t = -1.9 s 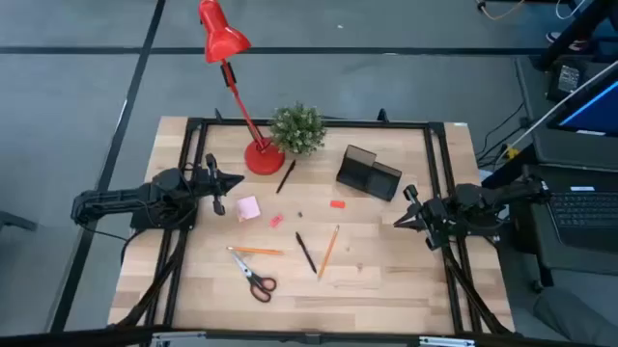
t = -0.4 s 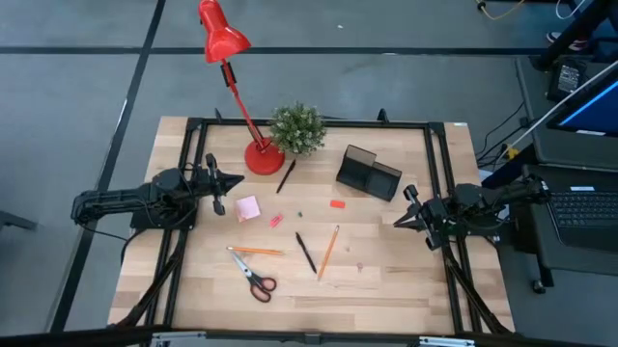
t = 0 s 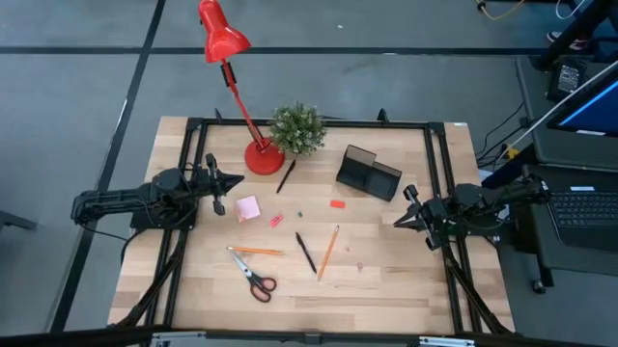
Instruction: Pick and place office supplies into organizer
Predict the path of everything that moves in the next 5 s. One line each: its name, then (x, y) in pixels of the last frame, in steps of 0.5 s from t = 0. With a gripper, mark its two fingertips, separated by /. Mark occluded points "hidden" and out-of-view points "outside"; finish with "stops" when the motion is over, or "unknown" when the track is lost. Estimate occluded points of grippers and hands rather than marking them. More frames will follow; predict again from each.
robot's left gripper: (245, 178)/(245, 178) (245, 178)/(245, 178) (245, 178)/(245, 178) (245, 178)/(245, 178) (245, 178)/(245, 178) (245, 178)/(245, 178) (245, 179)/(245, 180) (244, 202)/(244, 202) (247, 193)/(247, 193) (251, 186)/(251, 186) (251, 198)/(251, 198)
robot's right gripper: (394, 226)/(394, 225) (394, 226)/(394, 225) (394, 226)/(394, 225) (394, 226)/(394, 225) (395, 226)/(394, 225) (395, 226)/(394, 224) (394, 225)/(394, 223) (396, 223)/(395, 221) (394, 206)/(394, 206) (380, 196)/(380, 196) (365, 205)/(365, 205)

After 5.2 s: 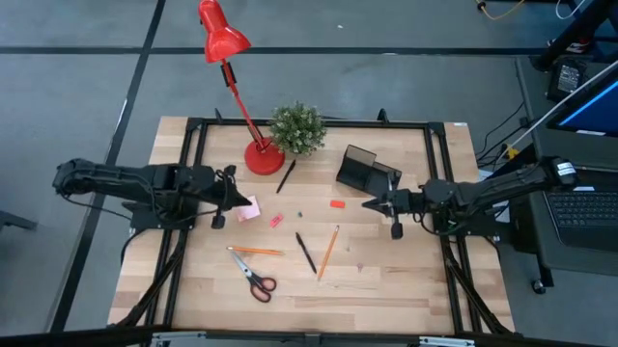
robot's left gripper: (252, 205)/(252, 206) (251, 209)/(250, 211) (255, 207)/(255, 215) (240, 208)/(240, 216) (240, 211)/(238, 220) (241, 209)/(238, 217) (243, 210)/(240, 219) (242, 210)/(239, 218) (245, 209)/(242, 217) (251, 210)/(249, 218) (252, 211)/(251, 213)

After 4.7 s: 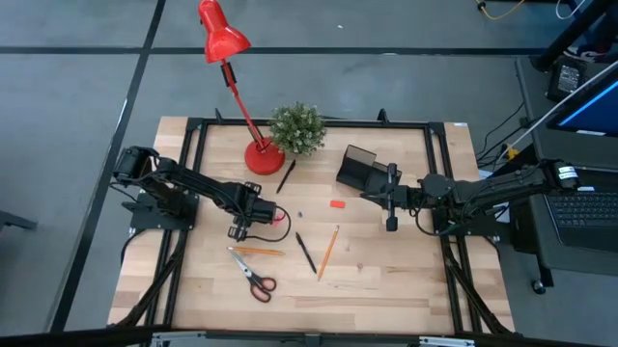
robot's left gripper: (251, 211)/(249, 217) (252, 211)/(251, 214) (253, 205)/(252, 212) (253, 203)/(251, 210) stops

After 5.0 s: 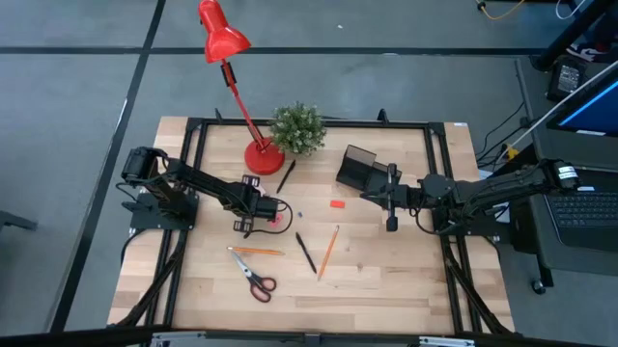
pink sticky note pad: (255, 199) (258, 200) (261, 201) (267, 200) (276, 197) (297, 189) (312, 184) stops
robot's left gripper: (251, 200)/(250, 206) (251, 202)/(251, 203) (254, 206)/(254, 207) (266, 211)/(266, 211) (273, 205)/(273, 205) (293, 199)/(293, 199) (305, 195)/(305, 195) stops
robot's right gripper: (360, 196)/(360, 195) (360, 196)/(360, 195) (360, 196)/(360, 195) (360, 196)/(360, 195) (360, 196)/(360, 194) (360, 201)/(360, 199) (351, 208)/(350, 201) (335, 203)/(334, 197) (334, 196)/(334, 190) (330, 195)/(330, 190) (323, 192)/(323, 187)

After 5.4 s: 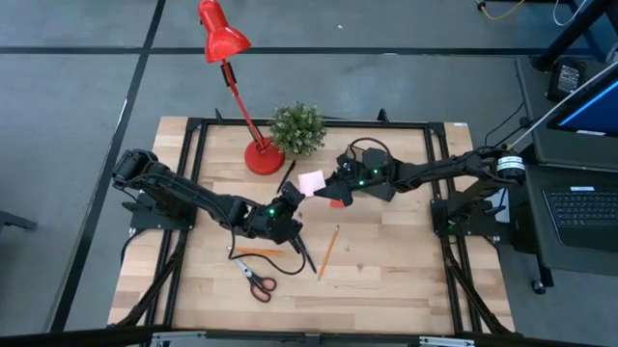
pink sticky note pad: (312, 183) (311, 182) (312, 182) (314, 182) (334, 179) (359, 174) (375, 177) (385, 181) (384, 179) (381, 181) (380, 183)
robot's left gripper: (304, 196)/(304, 196) (304, 197)/(304, 197) (304, 198)/(304, 199) (296, 196)/(295, 201) (286, 191)/(286, 192) stops
robot's right gripper: (314, 194)/(314, 188) (314, 192)/(314, 190) (315, 190)/(315, 190) (316, 190)/(316, 190) (331, 187)/(331, 187) (363, 180)/(363, 180) (389, 189)/(390, 188) (393, 186)/(394, 186) (393, 184)/(393, 183) (389, 185)/(390, 184) (388, 187)/(388, 187)

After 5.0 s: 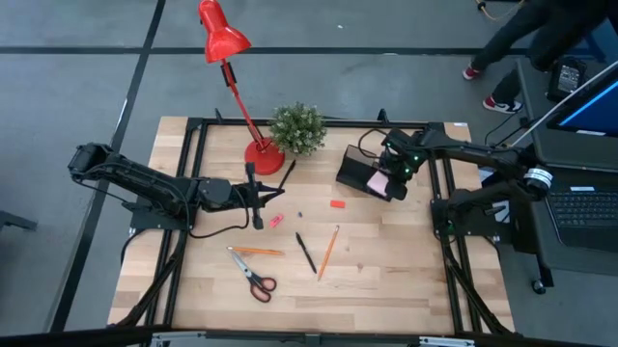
robot's left gripper: (285, 191)/(285, 191) (285, 191)/(285, 191) (285, 191)/(285, 191) (285, 191)/(285, 191) (285, 191)/(285, 191) (285, 191)/(285, 191) (286, 194)/(286, 194) (285, 190)/(285, 190) (286, 200)/(286, 200) (281, 206)/(281, 206) (280, 211)/(280, 212)
robot's right gripper: (388, 187)/(388, 187) (388, 190)/(388, 189) (385, 190)/(386, 189) (385, 190)/(387, 185) (385, 189)/(389, 181) (385, 188)/(389, 178) (385, 182)/(389, 172) (371, 173)/(374, 164) (355, 197)/(356, 194) (348, 220)/(348, 220) (357, 235)/(357, 235)

